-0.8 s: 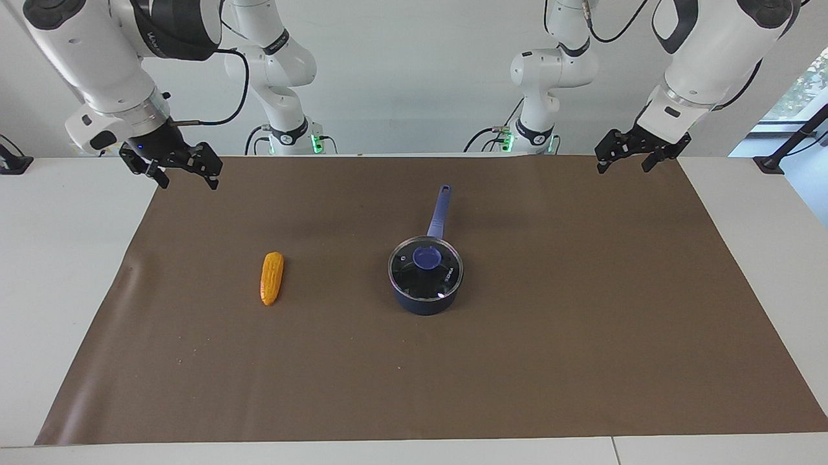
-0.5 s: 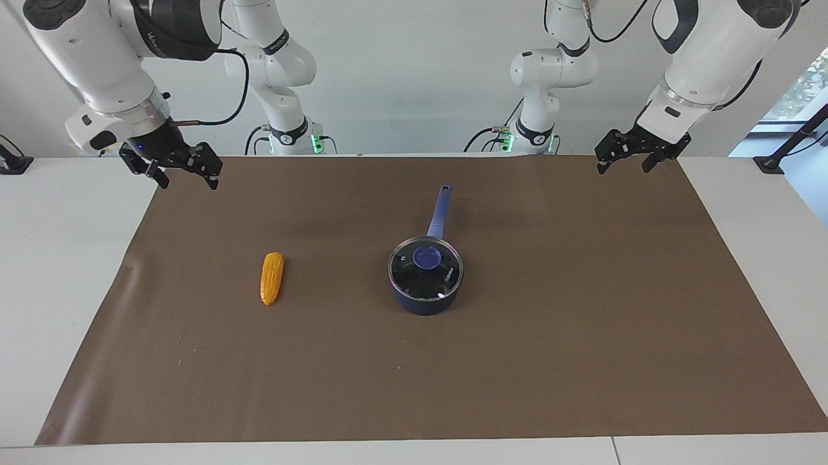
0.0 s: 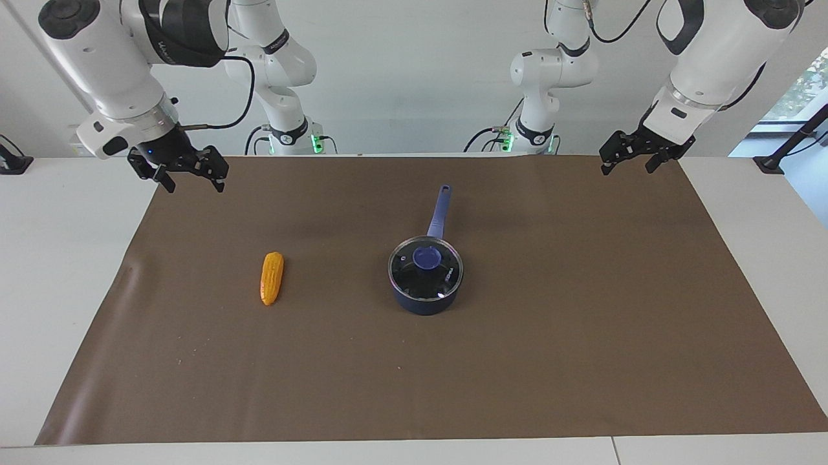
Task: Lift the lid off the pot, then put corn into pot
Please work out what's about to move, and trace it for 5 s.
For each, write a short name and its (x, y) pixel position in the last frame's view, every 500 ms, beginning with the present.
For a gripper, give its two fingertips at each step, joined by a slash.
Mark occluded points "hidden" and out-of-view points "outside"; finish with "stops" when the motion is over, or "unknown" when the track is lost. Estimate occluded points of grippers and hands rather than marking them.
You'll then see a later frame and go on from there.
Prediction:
yellow corn cob: (272, 278) (272, 278) (272, 278) (272, 279) (276, 274) (285, 274) (292, 276) (292, 277) (293, 277) (295, 277) (357, 256)
glass lid with blue knob: (426, 267) (426, 267) (426, 267) (426, 267) (426, 267) (426, 267) (426, 267) (426, 267) (427, 263) (432, 252) (541, 255)
robot's left gripper: (607, 172)/(649, 170) (531, 198)/(572, 198) (418, 253)/(457, 253) (411, 256)/(451, 257) (407, 260)/(446, 261) (407, 260)/(445, 261) (409, 261)/(443, 262) (411, 261)/(440, 261) (412, 261)/(439, 261) (416, 243)/(444, 244) (530, 248)/(559, 244)
robot's right gripper: (174, 190)/(219, 190) (222, 245)/(263, 240) (244, 277)/(280, 274) (263, 283)/(285, 281) (273, 275)/(289, 273) (283, 274)/(298, 272) (286, 276)/(301, 274) (286, 278)/(302, 276) (286, 279)/(302, 277) (287, 278)/(303, 276) (345, 254)/(363, 252)

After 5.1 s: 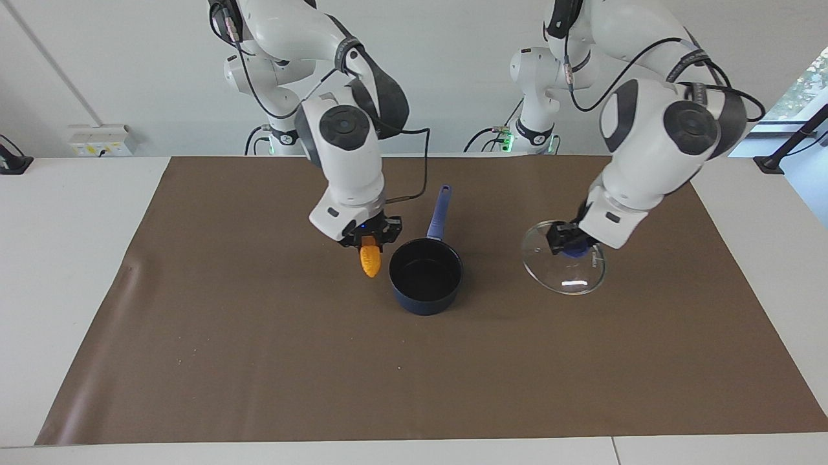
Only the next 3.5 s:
yellow corn cob: (370, 253) (424, 264) (424, 269) (423, 275) stops
glass lid with blue knob: (563, 257) (630, 265) (626, 269) (616, 270) stops
robot's left gripper: (552, 250)/(580, 246) (625, 259)/(650, 257) (621, 263)/(645, 261) (611, 265)/(634, 264) (610, 267)/(634, 266) (610, 267)/(645, 267) (612, 224)/(654, 223) (611, 178)/(652, 177)
robot's right gripper: (360, 252)/(377, 251) (415, 264)/(432, 263) (416, 271)/(432, 270) (406, 269)/(436, 266) (334, 241)/(377, 242) (190, 167)/(239, 169) (195, 179)/(243, 180) (187, 184)/(235, 184)

